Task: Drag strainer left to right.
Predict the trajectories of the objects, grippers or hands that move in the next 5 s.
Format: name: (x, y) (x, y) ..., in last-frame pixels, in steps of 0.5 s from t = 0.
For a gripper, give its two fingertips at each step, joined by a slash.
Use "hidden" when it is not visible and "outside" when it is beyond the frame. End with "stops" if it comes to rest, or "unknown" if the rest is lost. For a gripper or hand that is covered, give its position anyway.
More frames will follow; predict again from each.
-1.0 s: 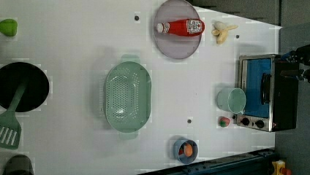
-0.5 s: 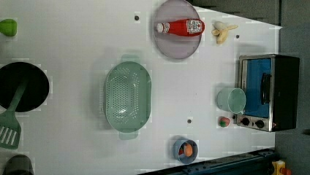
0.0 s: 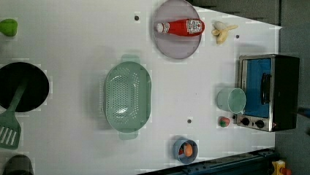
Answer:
green oval strainer: (127, 97) (127, 97) (127, 97) (127, 97) (127, 97) (138, 97) (152, 93) (174, 95) (189, 94) (200, 93) (208, 95)
black robot gripper: (297, 111)/(309, 131) (196, 99)/(213, 118) (147, 91)/(160, 115) (135, 85)/(142, 109) (134, 87)/(139, 109) (142, 87)/(147, 109) (158, 82)/(160, 103) (177, 83)/(178, 104) (192, 83)/(192, 103) (203, 82)/(203, 102) (211, 84)/(212, 103)

